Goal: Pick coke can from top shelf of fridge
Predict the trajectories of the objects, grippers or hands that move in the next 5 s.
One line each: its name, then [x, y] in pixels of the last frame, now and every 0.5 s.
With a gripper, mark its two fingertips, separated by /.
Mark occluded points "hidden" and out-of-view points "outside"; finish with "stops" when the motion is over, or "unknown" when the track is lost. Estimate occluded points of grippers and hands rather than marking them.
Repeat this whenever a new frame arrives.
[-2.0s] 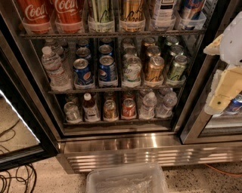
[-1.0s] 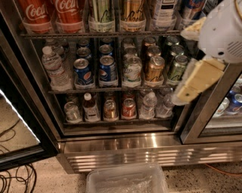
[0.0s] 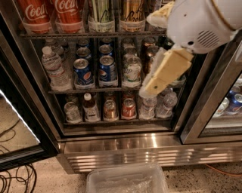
robot gripper: [141, 95]/[147, 19] [97, 87]/[116, 12] [77, 82]/[104, 7] [71, 77]/[101, 2] [55, 77]/[95, 1] [43, 71]/[93, 7] [28, 62]/[82, 9] [27, 66]/[81, 11] [28, 70]/[84, 17] [29, 65]/[88, 18] [23, 51]/[88, 8]

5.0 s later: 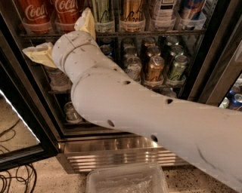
robot gripper: [23, 51]/[88, 8] [18, 49]/[84, 8] [13, 48]/[81, 8] [17, 42]/[81, 7] [23, 33]/[77, 5] [32, 22]/[75, 1] [39, 14]/[76, 0] [38, 11]/[76, 0] [36, 8]/[75, 0] [40, 7]/[76, 0] [43, 6]/[76, 0]

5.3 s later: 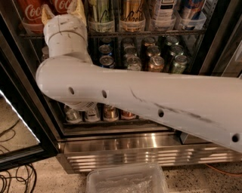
red Coca-Cola can: [66, 12] [65, 10] [65, 9] [65, 9] [65, 8] [65, 7] [63, 3] [61, 3] [59, 6] [62, 16] [71, 38]
robot gripper: [45, 5]/[76, 0] [46, 4]/[75, 0] [48, 5]/[75, 0] [49, 6]/[76, 0] [49, 6]/[76, 0] [48, 3]/[77, 0] [42, 0]/[76, 0] [36, 0]/[74, 0] [33, 3]/[72, 0] [36, 13]/[73, 6] [52, 36]/[84, 24]

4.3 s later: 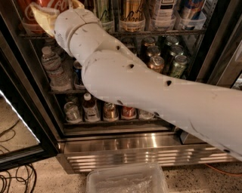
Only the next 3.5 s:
red Coca-Cola can: [59, 9] [68, 31] [78, 43] [79, 49] [64, 51] [64, 59] [75, 69] [84, 75]
robot gripper: [31, 5]/[70, 0] [47, 28]/[80, 18] [60, 42]/[90, 29] [61, 48]/[91, 35] [43, 49]/[75, 38] [43, 57]/[76, 46] [54, 67]/[87, 56] [62, 72]/[96, 63]

